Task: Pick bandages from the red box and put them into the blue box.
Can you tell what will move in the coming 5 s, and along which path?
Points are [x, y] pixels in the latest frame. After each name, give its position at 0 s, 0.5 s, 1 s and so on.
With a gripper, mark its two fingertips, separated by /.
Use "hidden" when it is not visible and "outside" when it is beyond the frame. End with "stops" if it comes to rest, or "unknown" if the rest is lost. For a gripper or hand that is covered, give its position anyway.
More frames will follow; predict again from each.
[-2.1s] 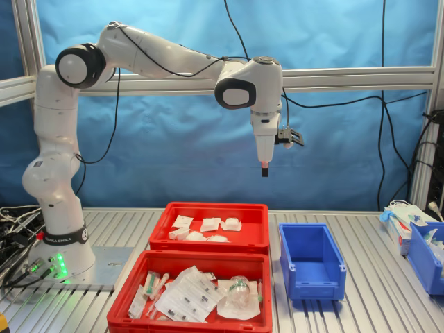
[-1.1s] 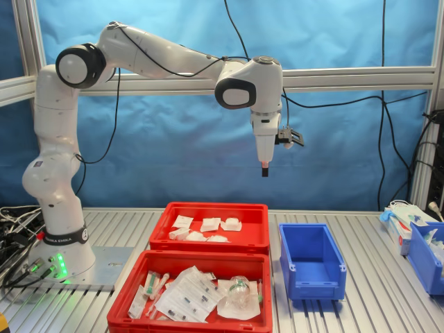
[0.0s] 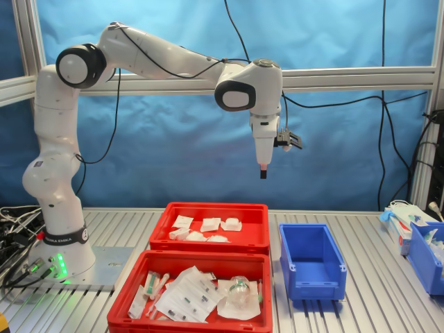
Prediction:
gripper: [264, 174]/[264, 160] [258, 180]/[256, 169] [251, 196]/[249, 184] [243, 209]/[242, 197] [244, 213]/[242, 202] [247, 221]/[243, 210] [243, 227]/[240, 216] [240, 224]/[236, 213] [238, 219]/[233, 209] [236, 216]/[230, 207] [230, 219]/[224, 209]

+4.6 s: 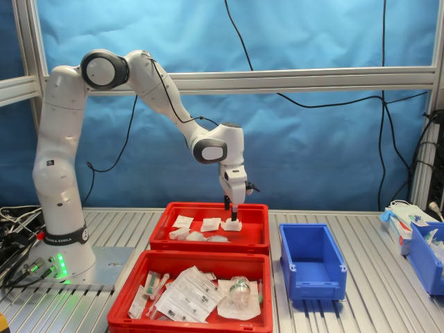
gripper: [235, 216]/[228, 207] [229, 219]/[223, 210] [227, 219]/[221, 210] [223, 221]/[216, 212] [217, 225]/[210, 216] [215, 223]/[208, 213] [214, 226]/[207, 217] stops

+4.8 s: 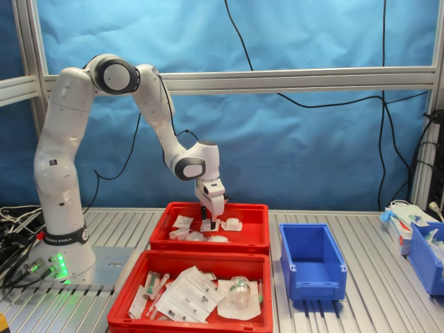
white wrapped bandage: [210, 225] [210, 225] [210, 225] [211, 225] [211, 225] [212, 224] [212, 224] [220, 218] [232, 208] [244, 199] [256, 195]
gripper: [214, 225]/[205, 216] [213, 227]/[205, 218] [215, 228]/[206, 219] [214, 229]/[206, 220] [215, 227]/[209, 220] [214, 224]/[211, 221] [214, 223]/[212, 221] [216, 218]/[214, 216] [228, 204]/[226, 202] [242, 199]/[241, 197] [255, 192]/[254, 189]

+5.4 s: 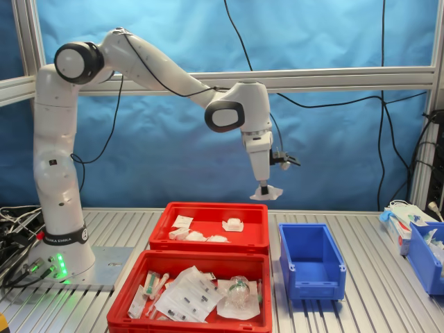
white wrapped bandage: [266, 193] [277, 206] [288, 218] [299, 227] [306, 235] [308, 240] [307, 247] [306, 260] [305, 272] stops
gripper: [266, 192]/[265, 190] [277, 204]/[277, 202] [286, 219]/[286, 216] [297, 223]/[298, 220] [304, 233]/[305, 230] [305, 237]/[306, 234] [306, 235]/[307, 232] [307, 235]/[308, 230] [301, 237]/[303, 227] [291, 215]/[293, 202] [282, 188]/[282, 177]

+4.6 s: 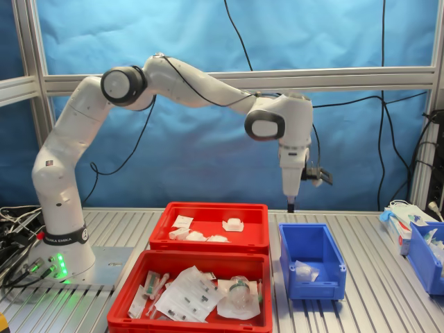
gripper: [291, 208]/[292, 196] [279, 188]/[279, 176] [267, 193]/[266, 181] [256, 209]/[256, 196] [255, 215]/[256, 202] [254, 213]/[254, 200] [251, 208]/[250, 194] [251, 209]/[250, 195] [252, 211]/[250, 197] [252, 211]/[250, 197] [255, 208]/[253, 195]

